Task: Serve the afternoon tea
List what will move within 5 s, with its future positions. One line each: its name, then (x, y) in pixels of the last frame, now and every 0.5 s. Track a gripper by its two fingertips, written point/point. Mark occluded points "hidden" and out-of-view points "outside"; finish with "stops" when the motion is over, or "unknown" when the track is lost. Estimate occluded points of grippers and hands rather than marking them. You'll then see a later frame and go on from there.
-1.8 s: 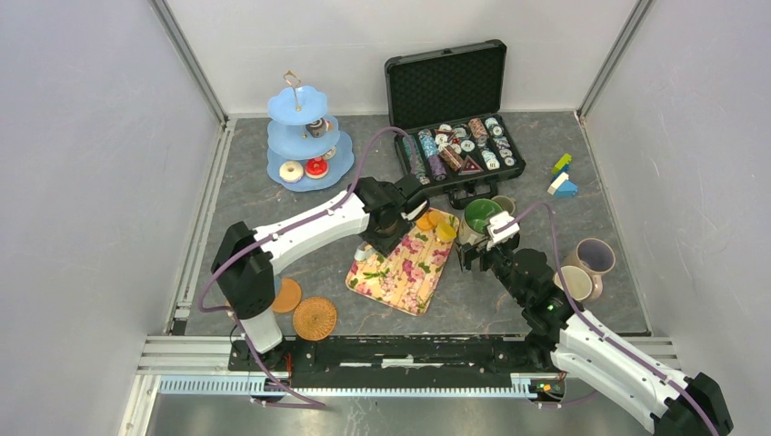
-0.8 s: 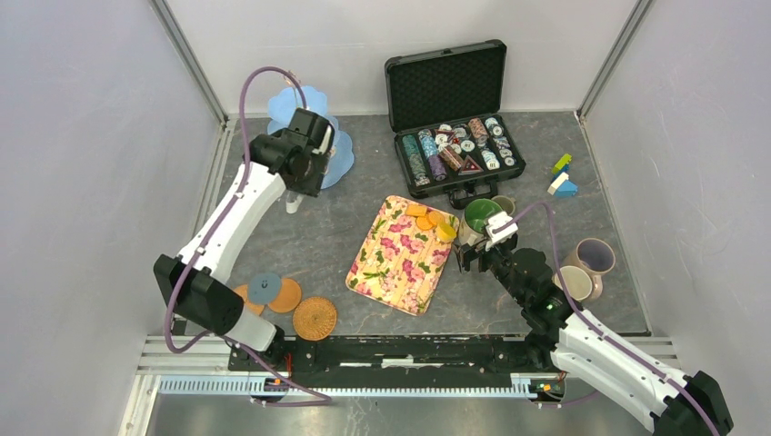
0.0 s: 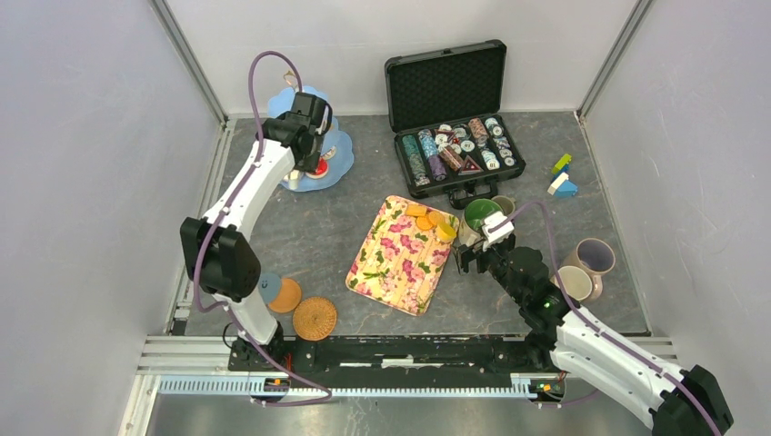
white-handled metal tongs: (306, 158) (290, 157) (287, 157) (283, 158) (285, 180) (327, 211) (391, 241) (421, 255) (422, 256) (427, 257) (431, 259)
robot's left gripper: (287, 164)/(304, 168) (276, 169)/(293, 171) (276, 161)/(292, 162) (273, 161)/(288, 161) (271, 177)/(290, 176) (300, 207)/(318, 209) (390, 252)/(404, 252) (417, 266)/(431, 261) (418, 267)/(432, 262) (419, 271)/(435, 265) (428, 271)/(442, 267)

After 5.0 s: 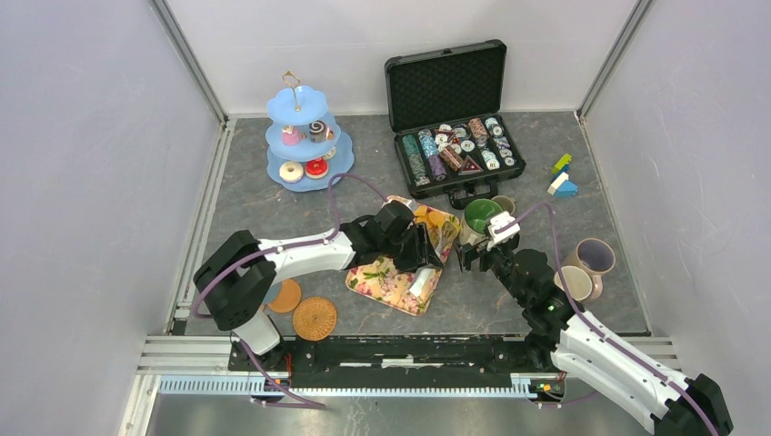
white-handled metal tongs: (431, 259) (429, 260) (424, 260) (393, 261) (373, 265) (382, 268) (390, 268) (383, 266) (364, 261) stops
yellow pastry: (446, 231) (444, 232) (440, 233) (410, 238) hidden hidden (388, 247) stops
robot's left gripper: (428, 271)/(442, 267) (428, 271)/(444, 267) (418, 271)/(433, 269) (380, 270)/(396, 272) (350, 268)/(364, 279) (366, 268)/(376, 283) (371, 267)/(382, 284) (375, 265)/(388, 283) (340, 258)/(360, 259) (359, 273)/(376, 269) (362, 277)/(377, 273)

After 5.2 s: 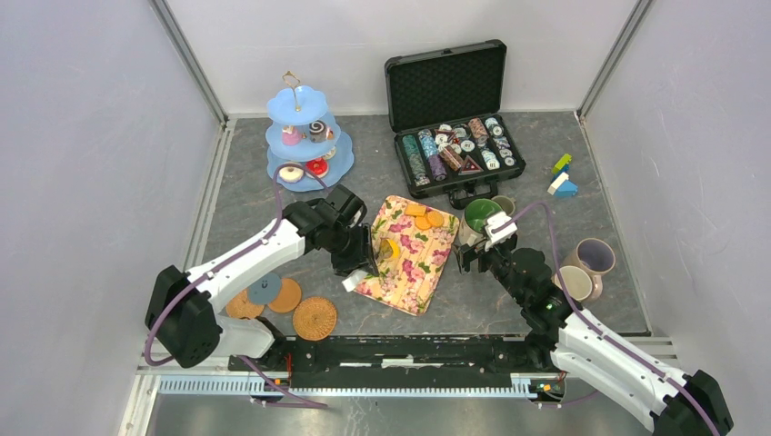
white-handled metal tongs: (369, 264) (372, 265) (387, 267) (390, 260) (387, 253) (383, 255) (387, 257) (388, 260) (389, 261) stops
robot's left gripper: (363, 277)/(377, 274) (365, 278)/(380, 276) (380, 272)/(395, 277) (379, 262)/(393, 270) (378, 250)/(393, 257) (371, 260)/(387, 263) (372, 261)/(393, 265) (373, 268)/(393, 272) (377, 269)/(395, 272) (372, 260)/(389, 266) (362, 259)/(373, 271)

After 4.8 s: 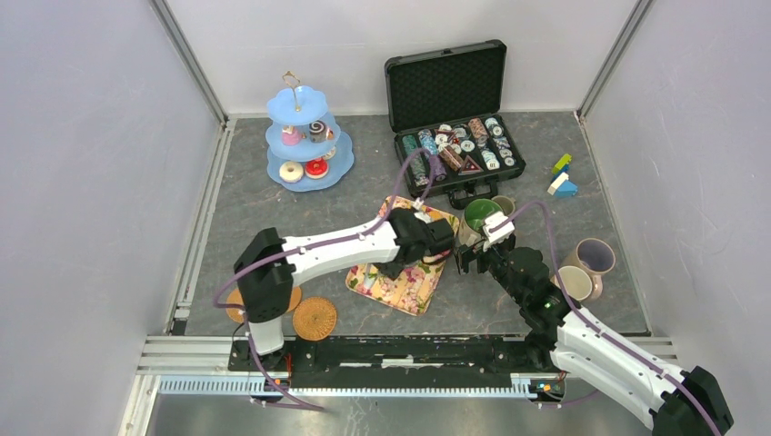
white-handled metal tongs: (393, 257) (394, 258) (385, 242) (376, 226) (377, 229) (378, 234) (382, 248) (386, 263) (390, 278) (397, 276) (388, 287)
yellow pastry: hidden hidden hidden hidden hidden hidden hidden hidden (390, 267) (375, 267) hidden
robot's left gripper: (366, 257)/(379, 268) (364, 251)/(374, 264) (363, 225)/(375, 240) (359, 229)/(376, 242) (361, 237)/(376, 249) (358, 237)/(371, 250) (362, 254)/(365, 272) (359, 258)/(355, 275) (369, 269)/(363, 286) (384, 261)/(384, 290) (344, 260)/(363, 273)
robot's right gripper: (451, 245)/(481, 228) (450, 245)/(481, 228) (450, 246)/(481, 228) (450, 246)/(480, 229) (450, 246)/(480, 229) (450, 246)/(480, 229) (452, 243)/(483, 226) (472, 228)/(508, 219) stops

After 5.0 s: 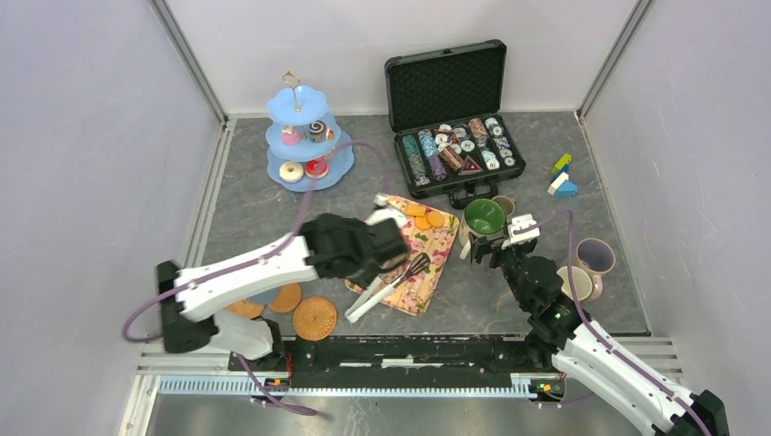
white-handled metal tongs: (388, 287) (383, 301) (383, 301) (383, 301) (398, 297) (401, 249) (399, 212) (398, 217) (403, 213) (409, 207) (407, 208)
robot's left gripper: (345, 260)/(364, 274) (370, 281)/(398, 303) (365, 298)/(383, 314) (363, 304)/(366, 307) (374, 297)/(374, 297) (395, 230)/(395, 230) (393, 227)/(393, 227) (387, 231)/(387, 231) (368, 220)/(396, 228) (394, 227)/(425, 247) (381, 208)/(415, 226)
robot's right gripper: (469, 232)/(504, 222) (466, 234)/(501, 223) (463, 237)/(497, 225) (460, 241)/(492, 228) (457, 241)/(490, 227) (439, 236)/(467, 215) (409, 230)/(429, 215) (399, 214)/(404, 213) (415, 208)/(419, 207) stops

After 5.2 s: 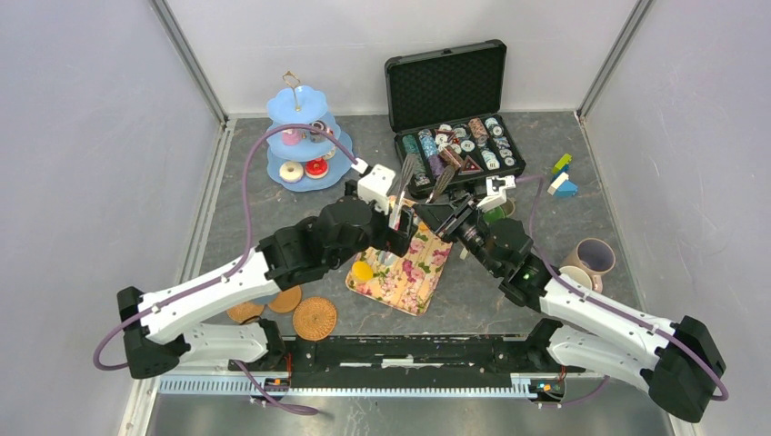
white-handled metal tongs: (407, 208) (410, 215) (409, 217) (400, 219) (381, 229) (354, 253) (342, 272) (347, 273) (353, 268) (359, 263) (353, 271)
robot's left gripper: (381, 209)/(416, 226) (394, 219)/(420, 234) (391, 218)/(419, 236) (395, 220)/(414, 234) (369, 224)/(386, 236) (331, 262)/(349, 270) (324, 288)/(342, 294) (333, 291)/(350, 296) (361, 270)/(378, 274) (357, 271)/(375, 276) (336, 290)/(354, 295)
robot's right gripper: (415, 205)/(418, 206) (417, 211)/(419, 212) (417, 210)/(420, 212) (416, 207)/(420, 210) (433, 201)/(456, 205) (449, 198)/(485, 192) (444, 210)/(479, 197) stops

